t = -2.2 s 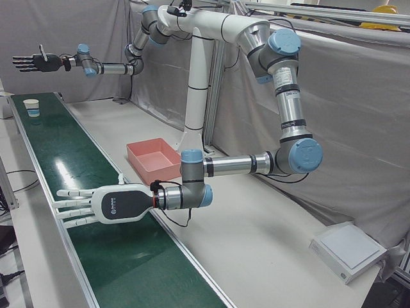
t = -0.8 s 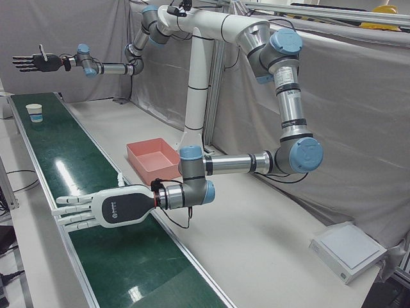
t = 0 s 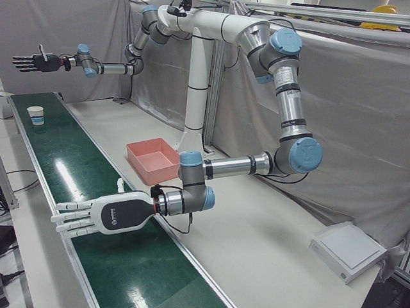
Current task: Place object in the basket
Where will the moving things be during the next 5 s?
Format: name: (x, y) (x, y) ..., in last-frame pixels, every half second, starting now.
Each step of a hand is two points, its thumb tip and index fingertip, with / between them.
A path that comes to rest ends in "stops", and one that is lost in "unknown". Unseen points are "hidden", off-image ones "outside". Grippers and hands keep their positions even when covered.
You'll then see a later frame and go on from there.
white and blue paper cup: (37, 116) (37, 117) (38, 119) (39, 121) (41, 123) (41, 125) (43, 127) (44, 129) (45, 131) (46, 134) (47, 136)
right robot hand: (120, 180)/(57, 207) (120, 179)/(57, 205) (120, 178)/(56, 204) (119, 177)/(56, 203) (119, 176)/(56, 203) (119, 176)/(55, 203) (120, 177)/(56, 204) (120, 178)/(56, 205) (121, 178)/(57, 204) (121, 175)/(57, 200) (121, 171)/(57, 196)

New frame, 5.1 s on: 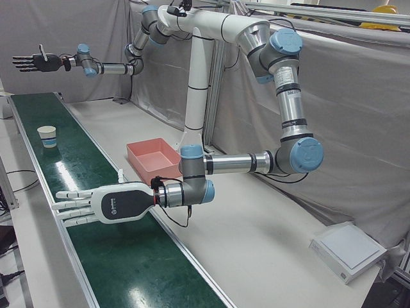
white and blue paper cup: (47, 137) (49, 139) (51, 141) (52, 144) (53, 147) (55, 150) (56, 152) (58, 155) (60, 158) (61, 161) (63, 165)

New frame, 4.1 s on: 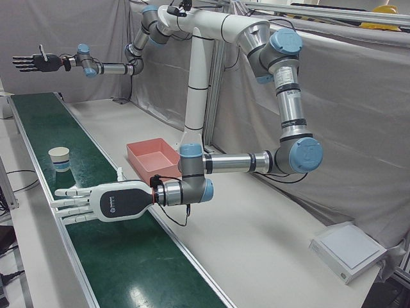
white and blue paper cup: (60, 159) (62, 162) (64, 165) (65, 169) (67, 172) (69, 176) (72, 180) (74, 184) (76, 188) (79, 192) (81, 197)
right robot hand: (120, 169)/(56, 193) (120, 168)/(55, 192) (120, 168)/(55, 192) (119, 168)/(54, 191) (117, 168)/(53, 190) (115, 167)/(52, 189) (114, 172)/(50, 194) (112, 177)/(47, 199) (111, 180)/(46, 203) (110, 183)/(45, 207) (110, 185)/(45, 210)

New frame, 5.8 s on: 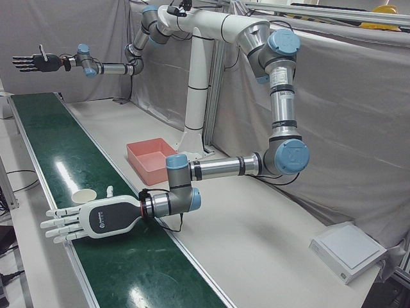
white and blue paper cup: (85, 204) (92, 206) (95, 196) (97, 183) (104, 168) (125, 145) (137, 141) (147, 144) (151, 148) (149, 154) (148, 160)
right robot hand: (110, 187)/(47, 214) (109, 185)/(63, 207) (109, 175)/(68, 193) (108, 161)/(71, 177) (113, 146)/(78, 158) (134, 126)/(102, 135) (147, 122)/(117, 130) (158, 122)/(129, 131) (164, 119)/(134, 128) (164, 111)/(130, 121) (165, 104)/(127, 113)

